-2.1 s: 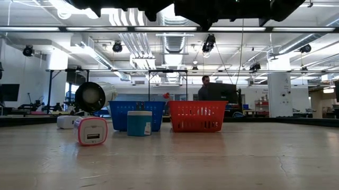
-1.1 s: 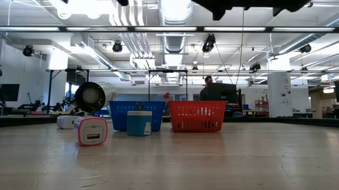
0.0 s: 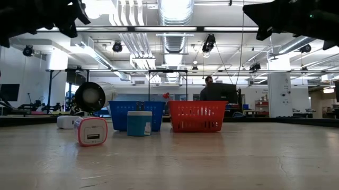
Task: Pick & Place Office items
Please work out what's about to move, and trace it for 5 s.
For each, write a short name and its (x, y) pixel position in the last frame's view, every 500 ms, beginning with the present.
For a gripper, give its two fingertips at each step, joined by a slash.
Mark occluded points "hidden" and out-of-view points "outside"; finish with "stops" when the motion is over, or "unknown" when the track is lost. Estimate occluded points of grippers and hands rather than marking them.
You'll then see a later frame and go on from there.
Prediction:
robot's left gripper: (84, 4)/outside (79, 9)/(70, 3) (92, 1)/outside (135, 36)/(133, 32) (147, 77)/(146, 75) (149, 102)/(147, 102) (148, 108)/(146, 109) (148, 106)/(146, 106) (135, 37)/(134, 37) (103, 20)/(103, 20) (89, 36)/(89, 36)
robot's right gripper: (242, 9)/(242, 9) (244, 12)/(244, 12) (242, 14)/(242, 14) (242, 15)/(242, 15) stops

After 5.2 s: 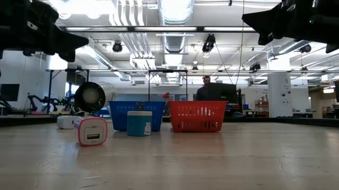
robot's left gripper: (87, 41)/(87, 41) (88, 56)/(87, 56) (88, 54)/(88, 54) (88, 55)/(87, 55) (88, 57)/(87, 57) (87, 59)/(87, 59) (88, 58)/(87, 57) (88, 54)/(88, 53) stops
robot's right gripper: (241, 18)/(241, 18) (234, 33)/(234, 33) (209, 64)/(209, 64) (199, 84)/(198, 84) (170, 87)/(168, 86) (155, 104)/(157, 106) (156, 110)/(161, 112) (155, 109)/(162, 112) (154, 108)/(158, 110) (158, 110)/(160, 111) (165, 112)/(166, 113)

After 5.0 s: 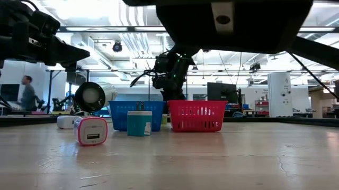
green USB charger: (163, 119) (163, 119) (163, 119) (163, 118) (162, 110) (162, 99) hidden hidden hidden hidden (265, 4)
robot's right gripper: (165, 112)/(166, 113) (162, 107)/(166, 109) (159, 113)/(166, 114) (159, 116)/(163, 117) (159, 116)/(161, 116) (154, 79)/(156, 82) (155, 14)/(155, 19) outside outside outside (267, 1)/(263, 7)

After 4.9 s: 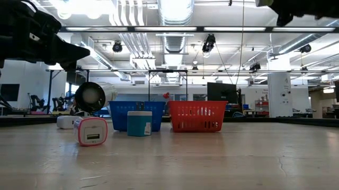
green USB charger: (264, 0) (266, 18) (262, 27) (263, 24) (244, 27) (212, 50) (197, 73) (196, 90) (194, 108) (194, 111) (194, 111)
robot's right gripper: outside (269, 13)/(265, 17) (264, 24)/(261, 27) (265, 19)/(261, 24) (251, 17)/(248, 22) (207, 45)/(206, 48) (193, 68)/(192, 70) (196, 105)/(195, 104) (197, 107)/(194, 106) (196, 82)/(193, 83) (213, 0)/(211, 8)

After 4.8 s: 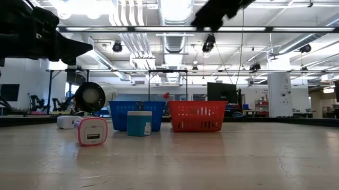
robot's left gripper: (91, 47)/(91, 47) (91, 48)/(91, 48) (92, 49)/(91, 48) (92, 49)/(91, 49) (92, 50)/(91, 50) (95, 48)/(95, 48) (139, 36)/(139, 36) (192, 64)/(193, 63) (194, 88)/(203, 88) (179, 109)/(189, 108) (190, 80)/(196, 78)
robot's right gripper: (197, 19)/(192, 28) outside (271, 7)/(271, 7) (276, 11)/(276, 11) (275, 19)/(275, 19) (274, 20)/(274, 20) (275, 17)/(275, 17) (274, 20)/(274, 20) (274, 23)/(274, 23) stops

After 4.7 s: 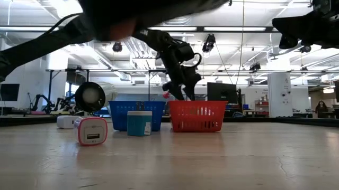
robot's left gripper: (184, 103)/(194, 103) (190, 51)/(193, 50) (142, 20)/(142, 20) (104, 46)/(104, 46) (102, 48)/(102, 48) (102, 48)/(102, 48) (102, 52)/(101, 52) (101, 56)/(101, 56) stops
robot's right gripper: (273, 22)/(273, 22) (273, 23)/(273, 23) (271, 29)/(271, 29) (261, 41)/(261, 41) (235, 50)/(235, 50) (202, 74)/(202, 74) (194, 93)/(192, 93) (191, 106)/(183, 105) (192, 115)/(184, 115) (192, 123)/(183, 122) (192, 117)/(188, 117)

